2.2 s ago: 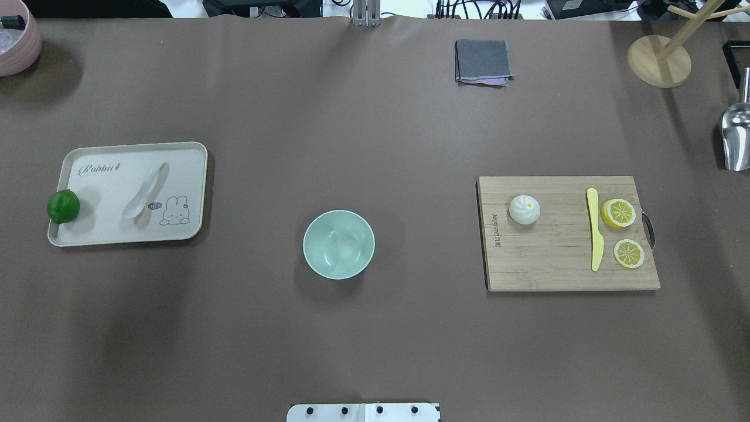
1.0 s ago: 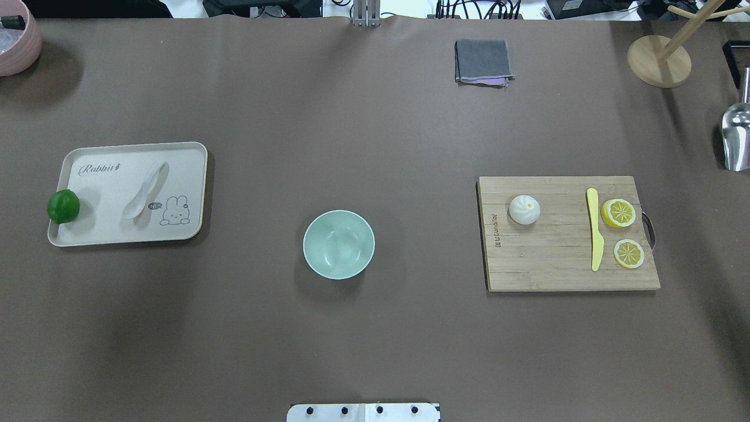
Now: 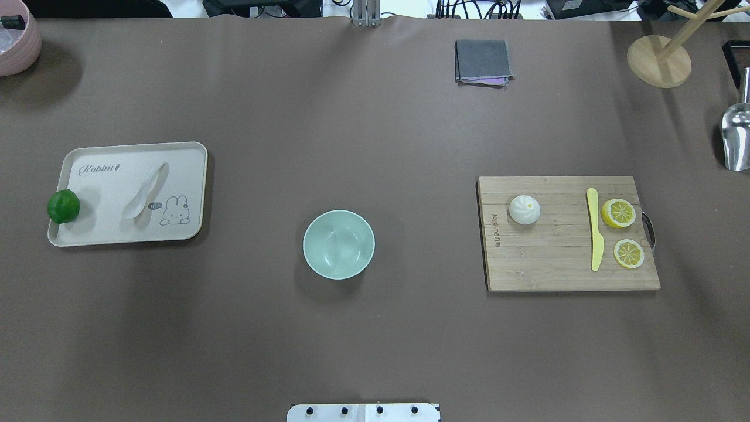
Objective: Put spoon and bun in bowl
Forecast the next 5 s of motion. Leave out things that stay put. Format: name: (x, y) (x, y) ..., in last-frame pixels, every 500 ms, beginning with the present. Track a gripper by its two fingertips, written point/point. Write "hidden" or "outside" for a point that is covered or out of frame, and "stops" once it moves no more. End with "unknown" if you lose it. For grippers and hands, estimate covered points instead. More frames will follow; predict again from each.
white ceramic spoon: (144, 192) (144, 192) (144, 192) (144, 192) (144, 192) (144, 192) (144, 192) (144, 192) (147, 190) (175, 192) (267, 215)
robot's left gripper: outside outside/(30, 111) (73, 133)/(110, 147) (106, 155)/(140, 167) (129, 167)/(156, 177) (142, 172)/(164, 181) (145, 175)/(161, 182) (146, 176)/(160, 182) (155, 177)/(161, 180) (180, 169)/(186, 170) (276, 198)/(282, 198)
robot's right gripper: outside (664, 144)/(714, 138) (596, 172)/(644, 170) (589, 175)/(636, 175) stops

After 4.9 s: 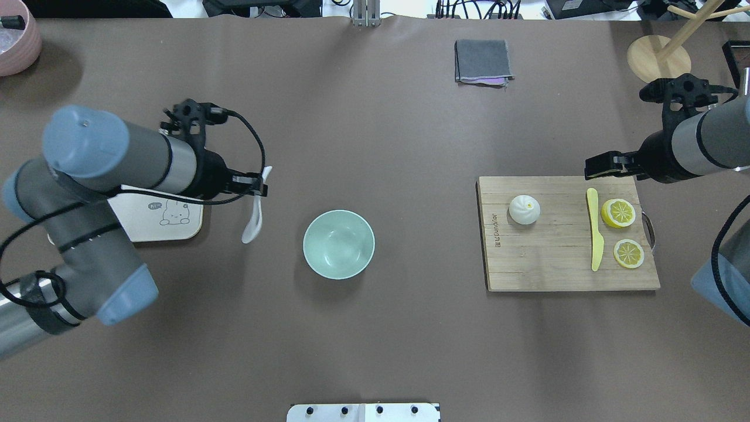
white ceramic spoon: (255, 209) (328, 245) (339, 243) (340, 237) stops
robot's left gripper: (262, 192)/(269, 192) (336, 230)/(343, 230) (342, 225)/(349, 225) (342, 220)/(349, 221) (317, 202)/(352, 203) (221, 150)/(258, 156) (123, 129)/(159, 143) (107, 129)/(143, 144) stops
robot's right gripper: (589, 175)/(637, 175) (589, 175)/(637, 175) (589, 175)/(637, 175) (589, 175)/(637, 174) (587, 174)/(635, 174) (565, 176)/(612, 180) (532, 194)/(578, 196) (517, 202)/(556, 202) (515, 204)/(541, 204) (514, 202)/(523, 202) (446, 200)/(452, 201)

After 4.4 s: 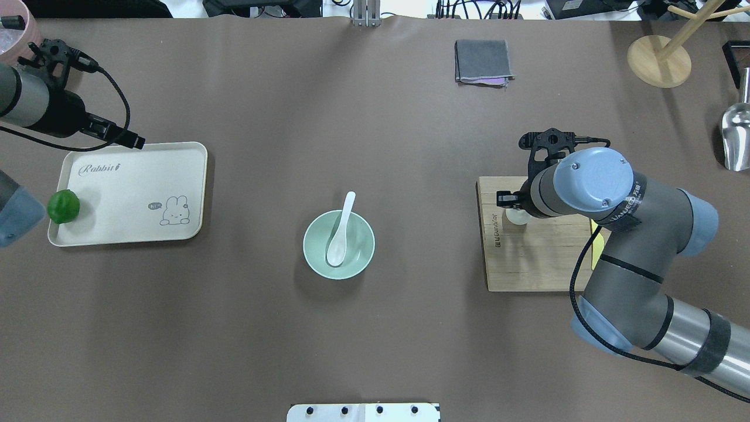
white steamed bun: (520, 210) hidden hidden hidden (348, 256) stops
robot's left gripper: (109, 130)/(144, 144) (109, 130)/(145, 144) (110, 130)/(145, 145) (110, 131)/(145, 146) (110, 132)/(146, 146) (84, 130)/(120, 143) outside outside outside outside outside
robot's right gripper: (518, 204)/(527, 204) (464, 197)/(472, 198) (381, 213)/(386, 215) (346, 229)/(355, 233) (327, 208)/(366, 221) (414, 156)/(465, 164) (594, 134)/(647, 128) outside outside outside outside

